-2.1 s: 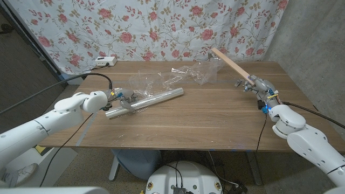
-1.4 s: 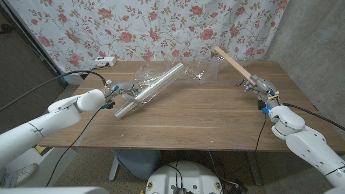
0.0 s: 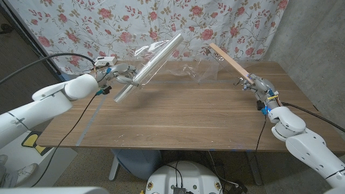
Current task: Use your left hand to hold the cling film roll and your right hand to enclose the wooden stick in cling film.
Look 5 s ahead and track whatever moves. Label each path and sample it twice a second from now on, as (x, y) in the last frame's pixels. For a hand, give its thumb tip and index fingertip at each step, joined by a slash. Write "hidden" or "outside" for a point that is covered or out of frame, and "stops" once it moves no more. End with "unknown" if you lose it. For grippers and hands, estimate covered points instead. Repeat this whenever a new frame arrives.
cling film roll: (148, 68) (145, 61) (142, 59) (139, 57) (137, 56) (137, 56) (137, 55) (136, 53) (138, 50) (140, 47) (142, 44)
wooden stick with metal brackets: (231, 64) (232, 64) (234, 63) (237, 64) (241, 64) (246, 65) (250, 65) (254, 67) (255, 68) (255, 70) (256, 71)
left robot hand: (138, 85)/(137, 72) (135, 80)/(132, 67) (133, 78)/(129, 65) (131, 76)/(127, 63) (130, 74)/(126, 62) (130, 74)/(126, 62) (131, 73)/(126, 61) (131, 71)/(126, 59) (132, 68)/(127, 56) (133, 64)/(129, 53) (134, 62)/(130, 50)
right robot hand: (249, 76)/(244, 84) (250, 75)/(246, 83) (252, 74)/(248, 83) (256, 76)/(251, 84) (260, 77)/(255, 86) (265, 78)/(260, 87) (269, 79)/(264, 88) (273, 81)/(267, 89) (274, 82)/(269, 90) (275, 84)/(270, 92) (276, 85)/(271, 93)

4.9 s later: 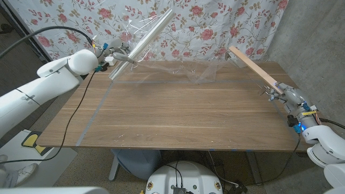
cling film roll: (142, 45) (142, 42) (140, 43) (140, 43) (140, 43) (140, 43) (139, 42) (141, 41) (144, 40) (147, 39) (149, 38)
wooden stick with metal brackets: (256, 71) (257, 73) (258, 75) (258, 78) (257, 82) (255, 84) (250, 86) (242, 88) (234, 90) (226, 91) (218, 92)
left robot hand: (134, 62)/(130, 50) (135, 60)/(131, 47) (133, 61)/(129, 48) (133, 61)/(129, 48) (133, 61)/(129, 48) (133, 61)/(129, 48) (132, 60)/(128, 48) (134, 60)/(130, 47) (136, 59)/(133, 47) (138, 59)/(134, 46) (140, 58)/(136, 45)
right robot hand: (276, 85)/(271, 93) (278, 86)/(273, 94) (279, 88)/(274, 96) (278, 91)/(274, 99) (277, 93)/(273, 101) (275, 94)/(272, 102) (271, 95)/(269, 103) (264, 95)/(262, 104) (257, 96)/(255, 104) (249, 96)/(249, 105) (241, 96)/(242, 105)

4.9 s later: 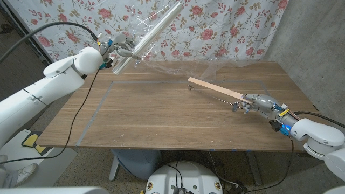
cling film roll: (148, 38) (150, 39) (153, 39) (156, 37) (160, 36) (168, 37) (173, 39) (176, 39) (179, 42) (184, 52) (190, 65)
wooden stick with metal brackets: (219, 92) (211, 92) (204, 92) (198, 91) (189, 92) (184, 90) (184, 89) (187, 87) (190, 83) (189, 79) (187, 76)
left robot hand: (140, 58)/(135, 45) (142, 59)/(138, 46) (143, 58)/(139, 45) (145, 58)/(141, 45) (149, 58)/(145, 44) (155, 59)/(151, 45) (156, 59)/(155, 45) (156, 59)/(157, 45) (159, 61)/(159, 47) (161, 65)/(162, 50) (162, 68)/(166, 53)
right robot hand: (243, 96)/(244, 105) (235, 96)/(236, 104) (229, 95)/(231, 103) (224, 93)/(225, 102) (216, 93)/(218, 101) (211, 91)/(213, 100) (211, 89)/(213, 99) (213, 88)/(215, 97) (215, 85)/(217, 94) (215, 83)/(216, 92) (213, 80)/(214, 89)

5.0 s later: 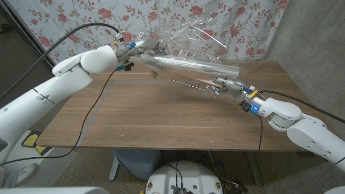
cling film roll: (190, 65) (191, 65) (191, 64) (190, 66) (189, 71) (190, 80) (191, 88) (193, 97) (193, 103) (193, 106) (192, 106)
wooden stick with metal brackets: (187, 76) (190, 74) (193, 73) (195, 71) (196, 69) (196, 67) (195, 65) (195, 63) (192, 63) (187, 65) (184, 62)
left robot hand: (162, 68)/(166, 53) (163, 69)/(166, 54) (162, 70)/(163, 54) (159, 72)/(162, 56) (159, 77)/(163, 61) (161, 84)/(165, 68) (162, 91)/(167, 75) (163, 98)/(169, 82) (163, 102)/(171, 86) stops
right robot hand: (213, 80)/(214, 89) (215, 79)/(216, 88) (218, 79)/(220, 87) (221, 78)/(222, 86) (223, 76)/(224, 84) (224, 73)/(224, 82) (223, 71)/(222, 80) (221, 69)/(221, 78) (218, 69)/(219, 78) (213, 69)/(215, 78) (211, 67)/(213, 76)

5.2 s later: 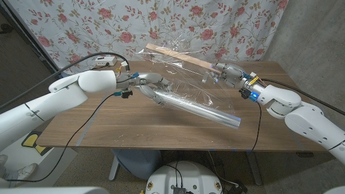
cling film roll: (192, 106) (191, 105) (190, 104) (187, 103) (182, 100) (175, 94) (170, 88) (168, 81) (168, 79) (167, 77) (167, 75)
wooden stick with metal brackets: (183, 59) (183, 53) (183, 51) (186, 48) (189, 47) (188, 47) (187, 48) (184, 52) (185, 57) (186, 63) (186, 69)
left robot hand: (162, 104)/(170, 89) (162, 104)/(170, 89) (161, 103)/(169, 88) (158, 101)/(167, 88) (155, 99)/(164, 87) (151, 95)/(160, 82) (150, 91)/(156, 78) (148, 84)/(152, 72) (148, 82)/(151, 69) (148, 80)/(150, 67) (147, 78)/(148, 64)
right robot hand: (212, 66)/(213, 75) (214, 62)/(215, 72) (215, 62)/(215, 72) (218, 62)/(218, 73) (221, 63)/(219, 74) (220, 64)/(218, 74) (219, 64)/(217, 74) (217, 66)/(216, 77) (218, 69)/(218, 80) (219, 72)/(219, 83) (219, 76)/(220, 86)

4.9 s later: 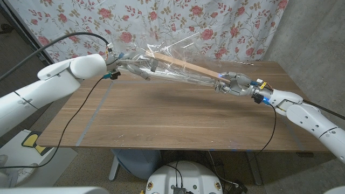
cling film roll: (167, 75) (166, 74) (164, 71) (159, 70) (156, 69) (157, 67) (159, 66) (162, 66) (166, 67) (168, 69) (170, 70)
wooden stick with metal brackets: (187, 67) (184, 74) (180, 80) (176, 88) (174, 91) (176, 93) (178, 93) (178, 93) (179, 93) (179, 91) (179, 88)
left robot hand: (148, 79)/(149, 65) (145, 77)/(144, 62) (140, 76)/(140, 60) (136, 75)/(137, 59) (134, 74)/(136, 58) (135, 73)/(135, 58) (136, 73)/(134, 59) (137, 75)/(135, 60) (138, 77)/(135, 61) (139, 79)/(136, 64) (140, 81)/(137, 66)
right robot hand: (220, 75)/(220, 85) (217, 78)/(219, 89) (213, 83)/(215, 93) (208, 87)/(212, 96) (205, 88)/(209, 97) (205, 89)/(210, 98) (206, 90)/(210, 99) (206, 90)/(210, 99) (206, 90)/(209, 99) (206, 88)/(209, 97) (207, 86)/(209, 95)

